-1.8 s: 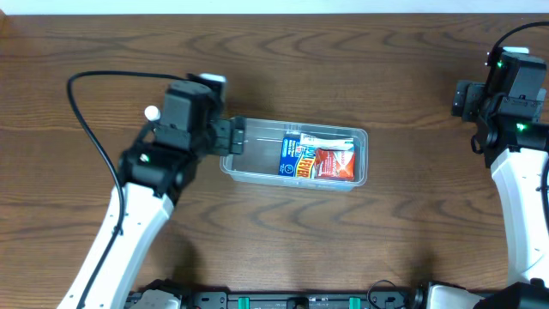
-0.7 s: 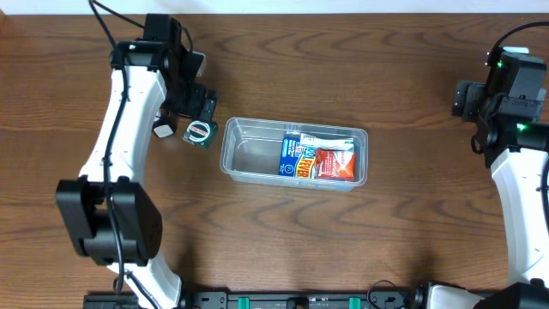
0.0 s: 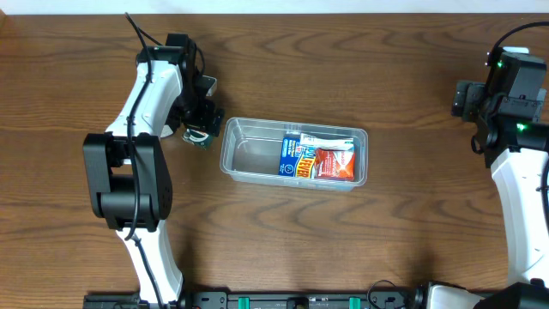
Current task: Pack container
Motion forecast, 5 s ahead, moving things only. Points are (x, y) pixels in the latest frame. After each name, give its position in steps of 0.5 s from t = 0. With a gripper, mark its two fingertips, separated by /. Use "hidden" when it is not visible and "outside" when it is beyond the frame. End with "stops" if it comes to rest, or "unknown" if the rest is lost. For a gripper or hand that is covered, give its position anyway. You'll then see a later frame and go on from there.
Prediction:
robot's left gripper: (180, 125)/(215, 134) (180, 127)/(215, 138) (181, 130)/(215, 142) (187, 130)/(213, 140) (188, 132)/(216, 138) (192, 136)/(219, 143) (196, 139)/(213, 144) (184, 124)/(202, 130) (183, 108)/(203, 116) (255, 121)/(269, 139) (278, 140)/(285, 161)

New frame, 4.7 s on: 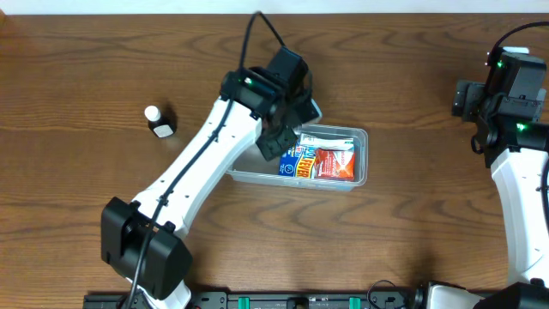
robot's left gripper: (267, 131)/(278, 151) (283, 142)/(289, 162) (297, 154)/(299, 174) (300, 152)/(301, 173) (296, 154)/(296, 174) (299, 150)/(299, 170) (300, 150)/(299, 170) (300, 146)/(299, 174) (300, 145)/(298, 175) (297, 144)/(296, 168) (256, 114)/(274, 138)

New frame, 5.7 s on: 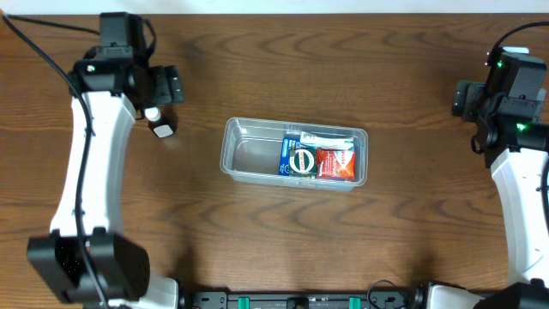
dark bottle with white cap: (160, 123) (160, 123) (160, 123) (160, 123) (159, 124) (164, 122) (204, 113) (257, 130) (254, 138) (254, 150) (259, 148)
robot's left gripper: (124, 100)/(169, 91) (132, 124)/(172, 114) (140, 119)/(165, 110) (147, 119)/(159, 115) (148, 121)/(158, 117) (144, 113)/(155, 109) (199, 109)/(211, 108) (240, 121)/(251, 123) (241, 133)/(252, 134) (243, 140)/(253, 141) (250, 144)/(260, 145)

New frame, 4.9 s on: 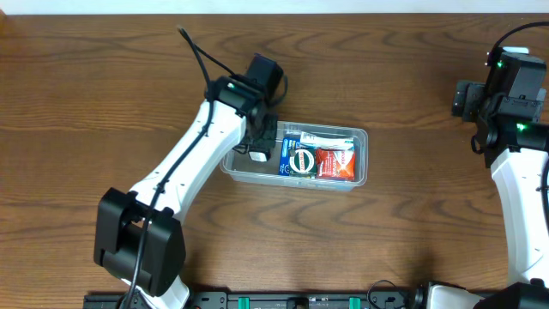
robot's left gripper: (249, 141)/(260, 142) (249, 148)/(260, 149) (245, 148)/(265, 150) (228, 145)/(271, 149) (189, 176)/(240, 181) (171, 191)/(224, 198) (141, 160)/(194, 161) (131, 168)/(181, 165) (143, 168)/(190, 167) (150, 174)/(194, 174) (150, 175)/(194, 174)

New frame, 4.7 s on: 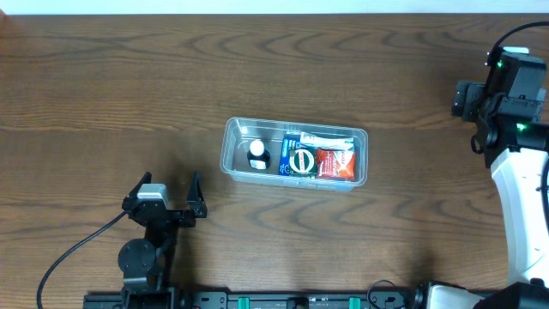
robot's right gripper: (470, 91)/(525, 97) (470, 91)/(525, 97) (467, 90)/(521, 96) (418, 136)/(470, 134) (413, 154)/(467, 152) (385, 169)/(432, 159) (383, 178)/(430, 168) stops

